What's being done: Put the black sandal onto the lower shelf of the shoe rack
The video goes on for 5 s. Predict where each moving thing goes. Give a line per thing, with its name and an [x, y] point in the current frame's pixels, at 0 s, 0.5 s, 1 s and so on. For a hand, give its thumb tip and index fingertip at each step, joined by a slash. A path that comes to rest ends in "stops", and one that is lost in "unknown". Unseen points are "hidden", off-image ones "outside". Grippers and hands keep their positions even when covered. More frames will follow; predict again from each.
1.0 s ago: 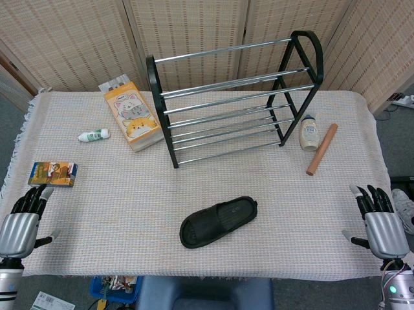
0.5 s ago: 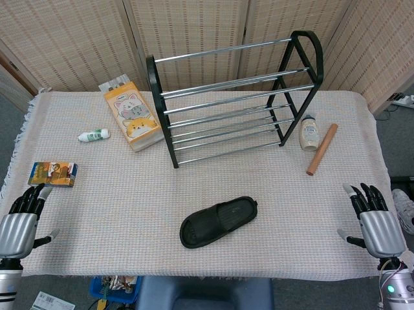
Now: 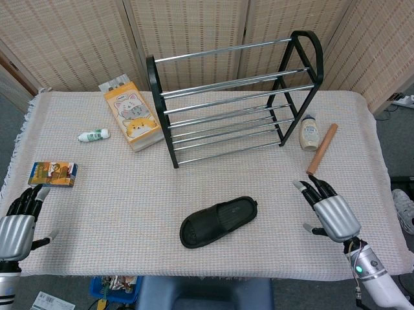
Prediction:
black sandal: [218, 222] [218, 222] [215, 222] [214, 222] [214, 222] [213, 218] [221, 194] [226, 165] [222, 148] [217, 141] [215, 139]
left robot hand: [57, 231]/[49, 187] [51, 236]/[42, 193] [52, 236]/[43, 194] [50, 236]/[41, 194] [50, 236]/[42, 194] [50, 238]/[41, 195] [51, 237]/[43, 193] [53, 237]/[45, 194] [51, 239]/[43, 195] [50, 240]/[41, 197] [50, 242]/[41, 198]
right robot hand: [303, 224]/[294, 181] [259, 229]/[236, 192] [235, 225]/[212, 192] [233, 225]/[212, 197] [232, 227]/[210, 198] [230, 225]/[210, 197] [241, 207]/[225, 176] [242, 181]/[233, 150] [232, 165]/[228, 135] [226, 158]/[223, 129] [225, 157]/[223, 124]

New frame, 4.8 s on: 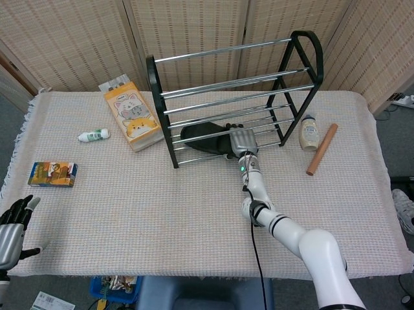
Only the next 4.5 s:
left robot hand: [49, 241]/[40, 198] [50, 243]/[43, 199] [52, 243]/[45, 200] [53, 244]/[46, 200] [54, 244]/[47, 200] [54, 244]/[47, 200] [53, 245]/[46, 201] [54, 243]/[46, 199] [60, 236]/[53, 193] [67, 230]/[61, 187]
right robot hand: [224, 156]/[222, 127] [226, 157]/[225, 120] [234, 159]/[230, 125] [245, 163]/[239, 133] [250, 167]/[239, 139] [243, 173]/[229, 145] [234, 178]/[219, 150] [236, 178]/[220, 149] [270, 181]/[261, 150] [309, 189]/[305, 155]

